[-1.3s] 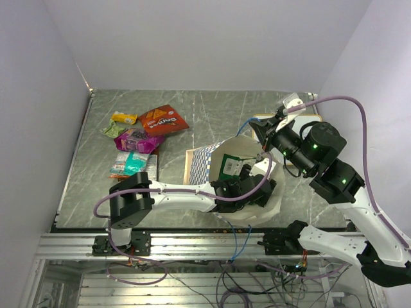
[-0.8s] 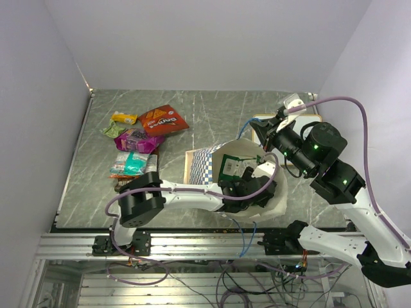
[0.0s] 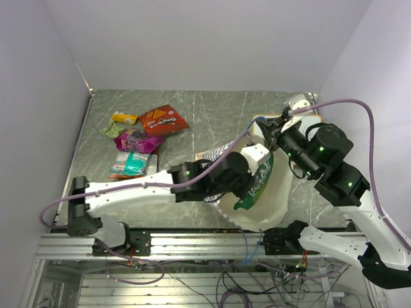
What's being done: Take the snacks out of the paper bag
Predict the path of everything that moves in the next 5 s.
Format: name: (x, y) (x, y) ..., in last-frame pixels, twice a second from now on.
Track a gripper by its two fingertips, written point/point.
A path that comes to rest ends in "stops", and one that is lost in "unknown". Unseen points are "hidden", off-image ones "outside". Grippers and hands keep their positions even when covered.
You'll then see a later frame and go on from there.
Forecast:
checkered paper bag: (247, 182) (245, 172) (241, 161) (241, 160) (241, 160) (241, 160) (241, 160) (241, 160) (241, 160) (241, 160) (231, 174)
green chip bag: (254, 180) (238, 146) (190, 115) (153, 108) (140, 116) (140, 129) (138, 136) (138, 135) (140, 129) (139, 124) (138, 123)
robot's left gripper: (255, 183)/(255, 183) (244, 147)/(244, 147) (193, 97)/(193, 97) (146, 76)/(146, 76) (131, 84)/(131, 84) (125, 124)/(125, 124) (128, 156)/(129, 154) (120, 166)/(128, 146) (110, 141)/(119, 119) (132, 139)/(143, 123) (134, 144)/(146, 128)
robot's right gripper: (257, 119)/(258, 119) (256, 123)/(256, 123) (253, 124)/(254, 124) (249, 121)/(269, 113) (261, 114)/(291, 106) (268, 103)/(298, 99) (258, 103)/(287, 98) (262, 104)/(292, 101) (261, 110)/(290, 106) (242, 124)/(264, 112) (236, 115)/(237, 115)

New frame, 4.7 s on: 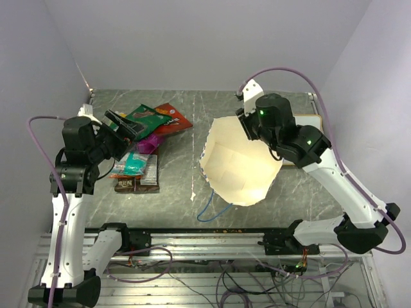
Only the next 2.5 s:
checkered paper bag: (241, 160) (224, 177) (219, 162) (239, 151) stops
robot's left gripper: (134, 142)/(145, 126) (135, 144)/(146, 128) (134, 143)/(146, 127) (136, 142)/(147, 126) (132, 117)/(146, 104) (87, 86)/(114, 83)
robot's right gripper: (245, 122)/(252, 118) (227, 113)/(228, 113) (255, 114)/(255, 115) (284, 119)/(284, 120) (275, 111)/(300, 115) (313, 112)/(343, 112)

